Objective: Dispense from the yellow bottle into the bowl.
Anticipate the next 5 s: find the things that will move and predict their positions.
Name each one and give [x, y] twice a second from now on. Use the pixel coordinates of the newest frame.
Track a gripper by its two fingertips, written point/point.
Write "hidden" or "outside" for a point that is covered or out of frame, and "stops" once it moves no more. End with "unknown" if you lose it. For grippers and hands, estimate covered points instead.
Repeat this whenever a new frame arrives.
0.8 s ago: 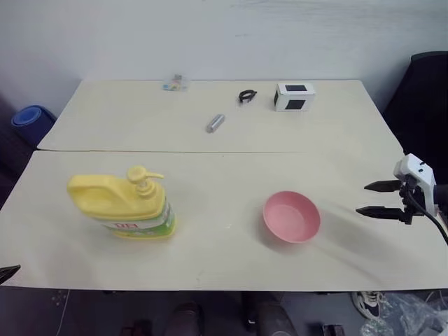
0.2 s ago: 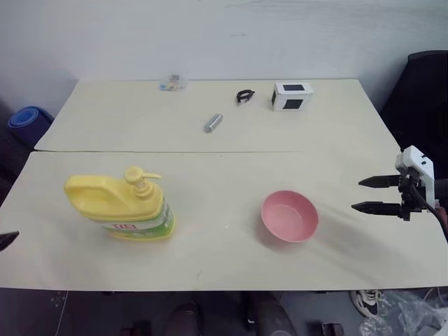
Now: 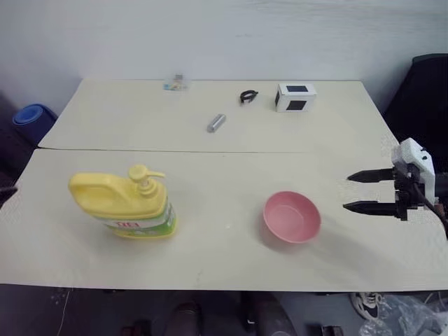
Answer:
pink bowl: [291, 217] [291, 217] [291, 217] [293, 218] [248, 190] [206, 168] [185, 171] [175, 167] [171, 163] [175, 168] [180, 173]
left gripper: [18, 188]/[0, 270] [155, 244]/[143, 307] [167, 220]/[160, 273] [175, 204]/[174, 255] [143, 161]/[147, 194] [121, 132]/[127, 146] [133, 154]/[134, 158] [139, 164]/[140, 168] [138, 162]/[139, 167] [129, 145]/[133, 156] [119, 127]/[126, 144]
right gripper: [346, 178]/[342, 206] [298, 234]/[305, 275] [280, 229]/[275, 251] [282, 234]/[277, 239] [244, 209]/[241, 216] [211, 189]/[209, 199] [196, 192]/[197, 204] [188, 189]/[189, 201] [184, 186]/[185, 198] [188, 191]/[189, 202] [192, 196]/[193, 207]

